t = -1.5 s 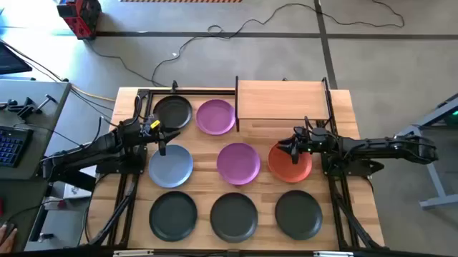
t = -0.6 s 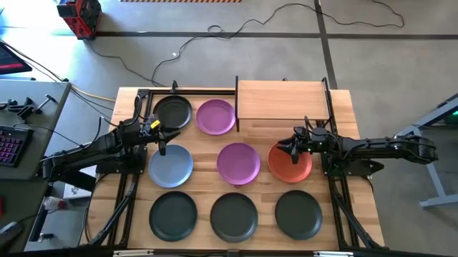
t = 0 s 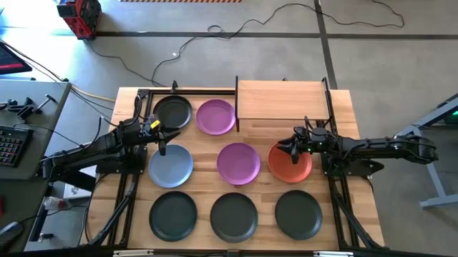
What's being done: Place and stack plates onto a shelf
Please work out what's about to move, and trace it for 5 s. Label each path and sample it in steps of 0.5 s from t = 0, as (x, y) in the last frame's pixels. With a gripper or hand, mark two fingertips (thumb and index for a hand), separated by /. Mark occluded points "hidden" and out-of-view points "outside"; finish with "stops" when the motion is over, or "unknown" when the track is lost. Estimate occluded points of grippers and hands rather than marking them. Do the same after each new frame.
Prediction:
left robot hand: (163, 154)/(180, 132) (163, 154)/(180, 132) (163, 154)/(180, 132) (164, 153)/(179, 131) (165, 150)/(179, 128) (165, 148)/(178, 126) (152, 129)/(162, 101) (156, 117)/(160, 88) stops
right robot hand: (295, 163)/(277, 146) (295, 163)/(277, 146) (295, 163)/(277, 146) (295, 161)/(277, 146) (294, 156)/(278, 143) (292, 151)/(278, 138) (294, 138)/(277, 114) (308, 120)/(300, 108) (298, 141)/(294, 133) (294, 158)/(290, 150) (295, 166)/(290, 160)
robot's left gripper: (179, 130)/(180, 133) (179, 130)/(180, 133) (179, 130)/(180, 133) (179, 129)/(180, 133) (178, 126)/(179, 129) (178, 122)/(179, 125) (163, 93)/(164, 96) (159, 84)/(162, 86) stops
robot's right gripper: (276, 146)/(277, 143) (276, 146)/(277, 143) (276, 146)/(277, 143) (276, 146)/(277, 143) (276, 142)/(277, 141) (277, 137)/(279, 135) (277, 112)/(279, 108) (300, 108)/(304, 108) (298, 137)/(303, 136) (297, 158)/(302, 158) (300, 171)/(306, 172)

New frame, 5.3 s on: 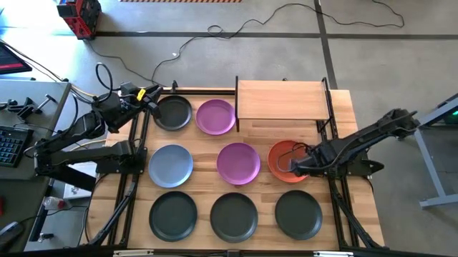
orange plate: (290, 161) (290, 161) (289, 161) (289, 162) (286, 165) (284, 169) (283, 171) (284, 170) (286, 168) stops
right robot hand: (296, 170)/(291, 168) (296, 173)/(292, 180) (294, 173)/(291, 183) (293, 174)/(290, 186) stops

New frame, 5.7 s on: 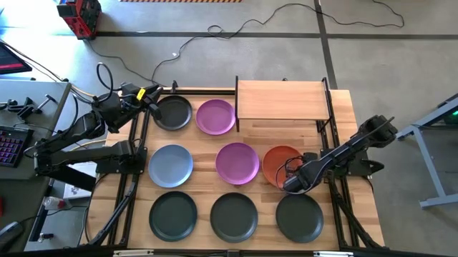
orange plate: (284, 167) (285, 167) (285, 167) (283, 169) (288, 167) (290, 164) (289, 159) (287, 139) (290, 113) (301, 98) (302, 96)
right robot hand: (292, 176)/(291, 189) (292, 175)/(292, 188) (292, 174)/(291, 188) (291, 173)/(289, 187) (291, 169)/(291, 184) (292, 164)/(292, 178) (294, 157)/(296, 169) (299, 142)/(302, 150) (304, 122)/(308, 128) (309, 107)/(311, 113) (307, 103)/(309, 110)
robot's right gripper: (305, 173)/(310, 174) (301, 171)/(306, 172) (303, 173)/(304, 173) (304, 172)/(304, 172) (312, 166)/(312, 166) (310, 162)/(310, 162) (309, 157)/(309, 157) (308, 142)/(308, 142) (314, 111)/(314, 111) (326, 103)/(326, 103) (322, 102)/(322, 102)

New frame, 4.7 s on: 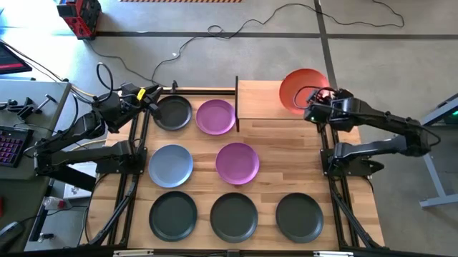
orange plate: (305, 92) (300, 98) (298, 99) (299, 97) (300, 97) (299, 99) stops
right robot hand: (311, 101)/(313, 108) (304, 104)/(306, 112) (300, 105)/(301, 114) (298, 103)/(300, 112) (298, 103)/(300, 111) (298, 103)/(300, 111) (298, 104)/(301, 111) (299, 104)/(302, 111) (301, 104)/(306, 111) (303, 103)/(309, 110) (303, 102)/(309, 109)
robot's right gripper: (324, 100)/(324, 100) (319, 104)/(319, 104) (321, 104)/(321, 104) (322, 104)/(322, 104) (321, 105)/(321, 105) (321, 106)/(321, 106) (320, 109)/(320, 109) (319, 110)/(319, 110) (322, 111)/(322, 111) (322, 114)/(322, 114) (318, 113)/(318, 113)

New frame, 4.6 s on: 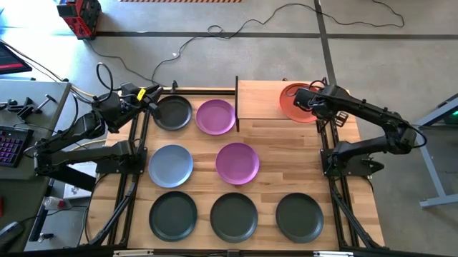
right robot hand: (303, 103)/(309, 110) (303, 102)/(309, 109) (303, 103)/(309, 110) (303, 102)/(309, 110) (303, 102)/(309, 109) (303, 101)/(310, 108) (295, 101)/(303, 105) (277, 123)/(275, 119) (261, 146)/(254, 138) (251, 163)/(244, 157) (253, 171)/(246, 168)
robot's right gripper: (322, 114)/(322, 114) (319, 113)/(319, 113) (322, 111)/(322, 111) (323, 109)/(323, 109) (322, 109)/(322, 109) (320, 106)/(325, 109) (308, 100)/(314, 102) (266, 113)/(270, 111) (250, 137)/(253, 133) (243, 163)/(245, 160) (244, 171)/(245, 166)

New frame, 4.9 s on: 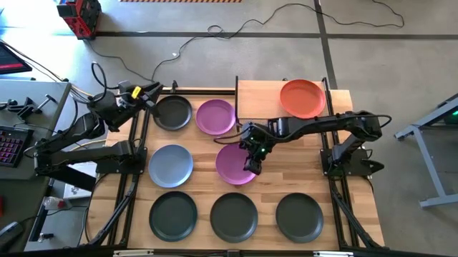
purple plate: (237, 163) (237, 163) (237, 163) (237, 163) (237, 163) (237, 163) (237, 161) (235, 161) (234, 158) (238, 137) (261, 94)
left robot hand: (157, 116)/(162, 86) (164, 128)/(174, 106) (170, 140)/(187, 125) (175, 143)/(192, 130) (180, 144)/(195, 131) (181, 144)/(196, 131) (181, 143)/(196, 131) (181, 143)/(196, 131) (181, 143)/(196, 131) (181, 143)/(196, 131) (182, 141)/(195, 125)
right robot hand: (253, 171)/(245, 166) (250, 171)/(248, 175) (246, 171)/(251, 183) (244, 172)/(250, 185) (243, 173)/(249, 186) (243, 173)/(248, 186) (242, 170)/(246, 183) (240, 164)/(244, 176) (240, 155)/(243, 167) (248, 134)/(251, 145) (274, 94)/(278, 103)
robot's left gripper: (161, 83)/(164, 85) (177, 111)/(178, 112) (188, 126)/(189, 128) (194, 131)/(195, 133) (195, 130)/(197, 132) (195, 129)/(197, 131) stops
robot's right gripper: (244, 170)/(245, 166) (245, 181)/(244, 176) (245, 186)/(243, 180) (247, 187)/(244, 181) (246, 183)/(244, 177) (247, 184)/(245, 178) (245, 180)/(245, 179) (242, 179)/(242, 179) (240, 176)/(240, 176) (245, 162)/(245, 162) (260, 116)/(260, 116)

